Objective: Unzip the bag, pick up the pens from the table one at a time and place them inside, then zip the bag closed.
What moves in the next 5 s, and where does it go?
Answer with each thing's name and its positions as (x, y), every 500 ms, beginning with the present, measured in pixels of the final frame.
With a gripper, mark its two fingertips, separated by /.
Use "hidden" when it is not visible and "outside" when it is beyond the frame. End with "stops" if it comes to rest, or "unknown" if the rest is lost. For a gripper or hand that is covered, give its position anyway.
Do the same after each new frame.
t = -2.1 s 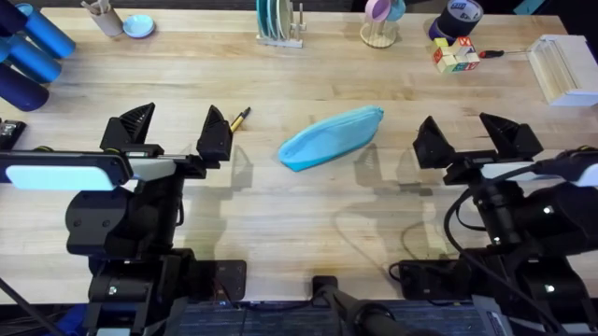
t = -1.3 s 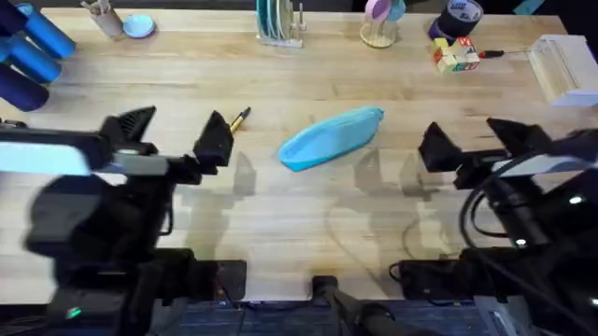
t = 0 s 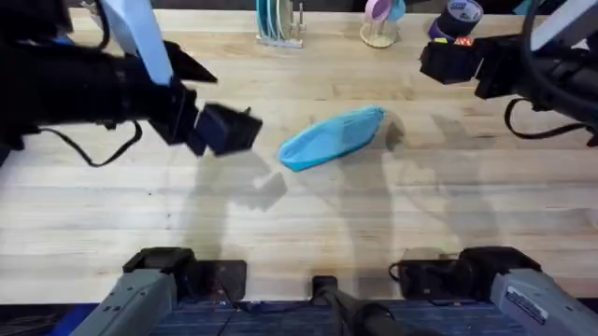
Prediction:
robot's left gripper: (218, 79)/(259, 114) (238, 91)/(267, 141) (240, 85)/(268, 135) (266, 113)/(282, 149) (289, 129)/(299, 160) (302, 137)/(307, 158) (303, 144)/(303, 144) stops
robot's right gripper: (428, 47)/(478, 42) (428, 47)/(478, 41) (428, 47)/(478, 41) (428, 47)/(478, 41) (428, 48)/(478, 41) (428, 47)/(478, 41) (428, 46)/(478, 40) (448, 47)/(484, 48) (438, 68)/(463, 64) (444, 83)/(480, 63) (428, 120)/(450, 82)

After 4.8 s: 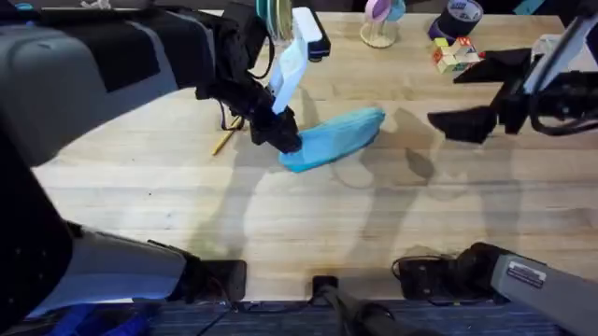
robot's right gripper: (429, 110)/(455, 77) (438, 130)/(461, 92) (430, 135)/(443, 93) (418, 132)/(430, 93) (413, 131)/(424, 91) (404, 127)/(413, 84) (389, 134)/(394, 95) (379, 132)/(382, 92) (379, 118)/(379, 110) (379, 113)/(379, 113) (386, 106)/(386, 106)

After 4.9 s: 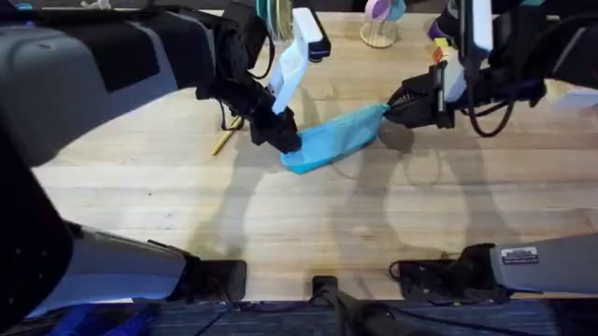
light blue zippered pouch: (334, 139) (333, 136) (319, 138) (307, 135) (319, 138) (327, 141) stops
robot's left gripper: (302, 144)/(302, 144) (302, 145)/(302, 145) (294, 149)/(295, 149) (291, 150)/(291, 150) (293, 149)/(293, 149) (300, 145)/(300, 146) stops
robot's right gripper: (384, 109)/(384, 109) (379, 103)/(379, 102) (343, 105)/(343, 105) (319, 95)/(319, 95) (338, 96)/(337, 75) (386, 79)/(400, 31) (390, 86)/(402, 40) (393, 89)/(407, 46) (398, 83)/(414, 44) (400, 51)/(416, 26) (391, 97)/(397, 78)

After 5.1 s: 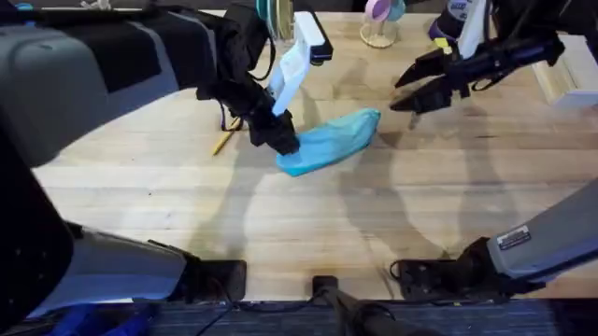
robot's right gripper: (391, 102)/(396, 82) (397, 119)/(392, 87) (395, 117)/(390, 82) (394, 115)/(390, 79) (385, 124)/(378, 88) (377, 128)/(369, 102) (373, 116)/(372, 115) (376, 110)/(376, 110) (357, 103)/(357, 103) (312, 124)/(312, 124) (290, 131)/(290, 130)

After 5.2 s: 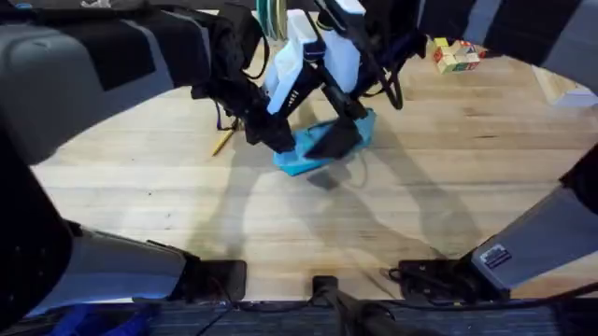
robot's left gripper: (297, 144)/(297, 144) (299, 146)/(299, 146) (295, 129)/(305, 162) (293, 124)/(303, 158) (273, 103)/(288, 146) (245, 92)/(267, 141) stops
robot's right gripper: (300, 153)/(280, 117) (343, 116)/(329, 71) (357, 109)/(346, 58) (355, 110)/(341, 58) (349, 115)/(333, 61) (348, 107)/(336, 68) (344, 100)/(344, 100) (339, 118)/(339, 118) (333, 132)/(333, 132) (331, 142)/(329, 137) (336, 153)/(320, 123)

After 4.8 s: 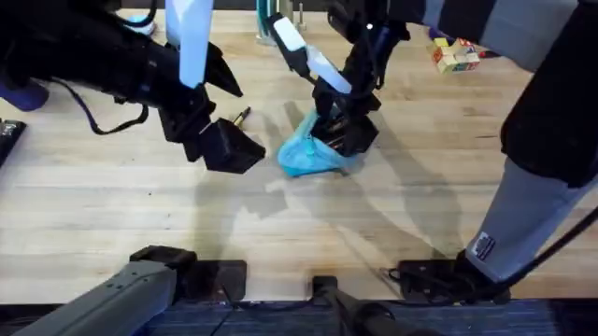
yellow pen with black cap: (232, 131) (232, 131) (232, 131) (232, 131) (232, 131) (232, 131) (232, 131) (232, 131) (229, 129) (228, 128) (240, 107)
robot's left gripper: (244, 95)/(266, 144) (244, 95)/(266, 144) (230, 75)/(255, 125) (224, 76)/(248, 112) (213, 89)/(244, 112) (206, 94)/(238, 117) (221, 115)/(249, 135) (221, 115)/(250, 135) (234, 121)/(242, 127) (237, 123)/(237, 123) (245, 94)/(245, 94)
robot's right gripper: (337, 153)/(320, 123) (335, 151)/(319, 120) (337, 129)/(324, 89) (344, 115)/(342, 68) (356, 76)/(376, 34) (353, 68)/(374, 26) (353, 68)/(374, 25) (363, 59)/(386, 17) (363, 59)/(387, 18) (363, 57)/(390, 19) (388, 48)/outside

